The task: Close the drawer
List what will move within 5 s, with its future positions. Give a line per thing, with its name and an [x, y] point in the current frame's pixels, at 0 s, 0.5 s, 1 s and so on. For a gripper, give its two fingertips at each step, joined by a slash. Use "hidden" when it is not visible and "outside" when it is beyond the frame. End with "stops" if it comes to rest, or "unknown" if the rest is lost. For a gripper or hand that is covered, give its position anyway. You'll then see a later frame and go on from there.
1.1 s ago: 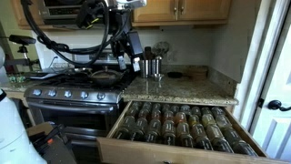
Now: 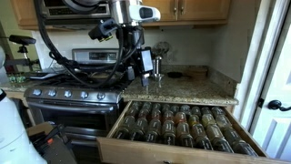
wooden spice drawer: [182, 137] [182, 137] [182, 137] [182, 137] [182, 137] [182, 137] [182, 133] [182, 129] [181, 124] [180, 115] [179, 110]
gripper: [146, 85]/[133, 80] [158, 110]/[148, 97] [161, 119]/[153, 105] [164, 126]/[158, 110] [169, 147]/[166, 135] [173, 155]/[172, 153] [174, 158]/[174, 157] [174, 153]/[174, 152] [173, 133]/[173, 132] [172, 116]/[172, 115] [173, 108]/[173, 107]

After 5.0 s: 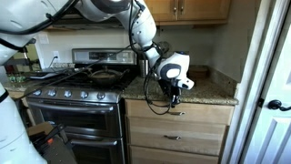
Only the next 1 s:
gripper: [173, 108]/[173, 107] [179, 116]/[179, 115] [179, 124]/[175, 119]

